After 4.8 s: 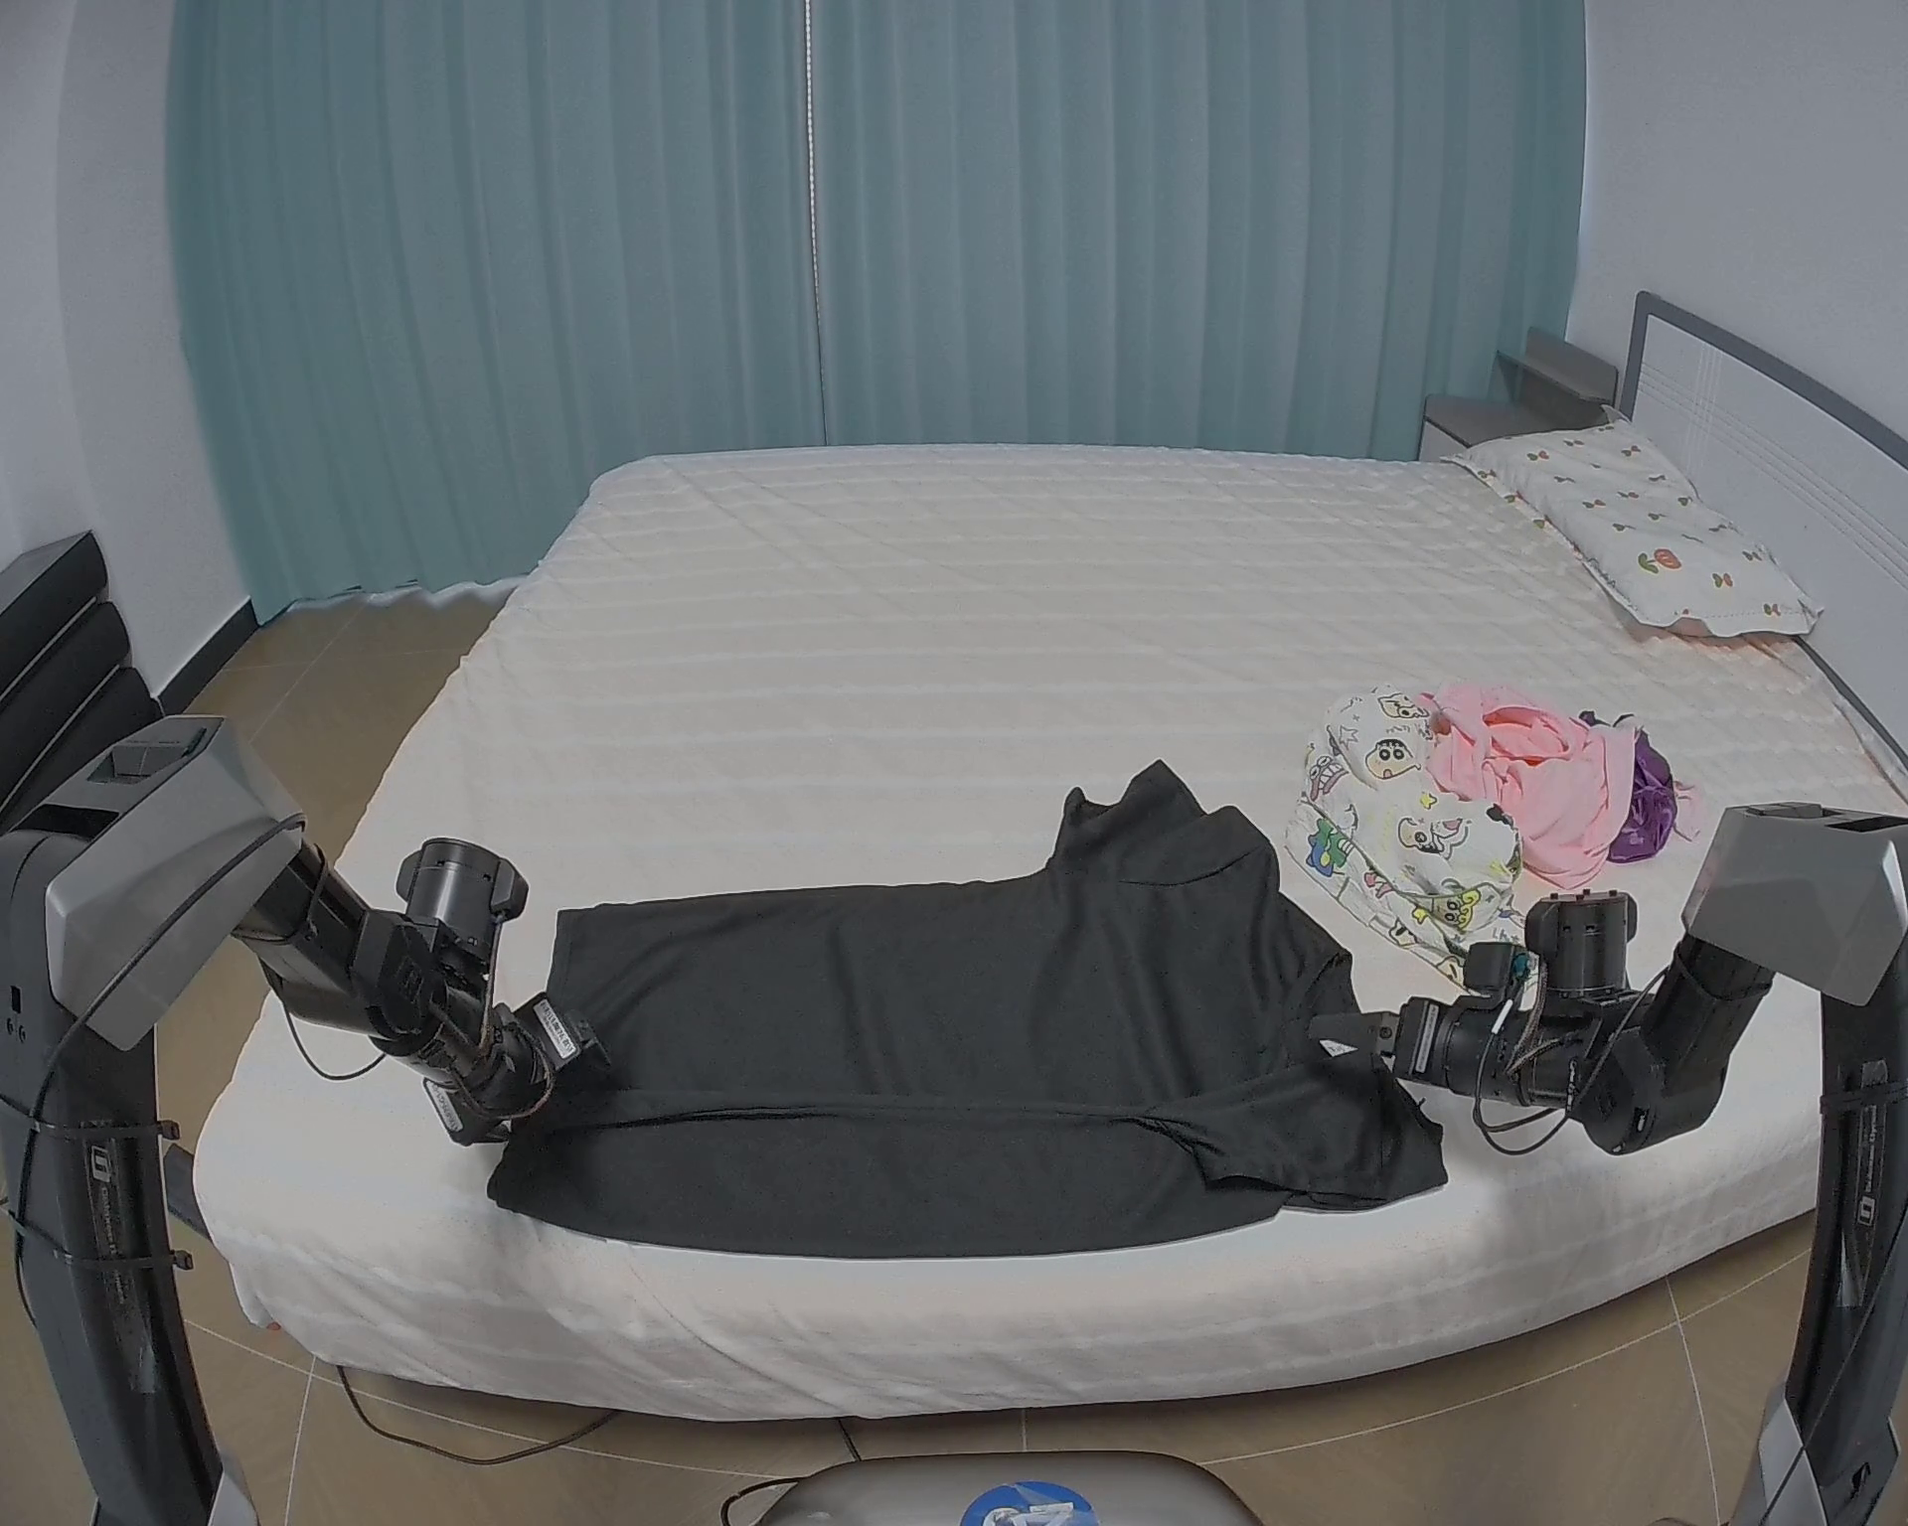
black T-shirt: [978, 1055] [978, 1055] [978, 1094] [978, 1134] [978, 1173] [978, 1204] stops
robot's left gripper: [508, 1131]/[605, 1061] [466, 1150]/[556, 1059] [459, 1187]/[539, 1081] [459, 1194]/[539, 1089] [465, 1197]/[543, 1089] [465, 1177]/[542, 1071] [485, 1049]/[562, 952] [500, 1004]/[581, 956] [513, 1029]/[588, 986] [544, 1036]/[595, 1009] [569, 1044]/[574, 1041]
robot's right gripper: [1323, 1005]/[1394, 1033] [1408, 986]/[1463, 1072] [1413, 1004]/[1457, 1099] [1401, 1040]/[1448, 1132] [1394, 1045]/[1441, 1135] [1388, 1054]/[1435, 1143] [1382, 1061]/[1431, 1149] [1367, 1077]/[1420, 1159] [1358, 1088]/[1413, 1165] [1356, 1087]/[1410, 1163] [1324, 1033]/[1386, 1101]

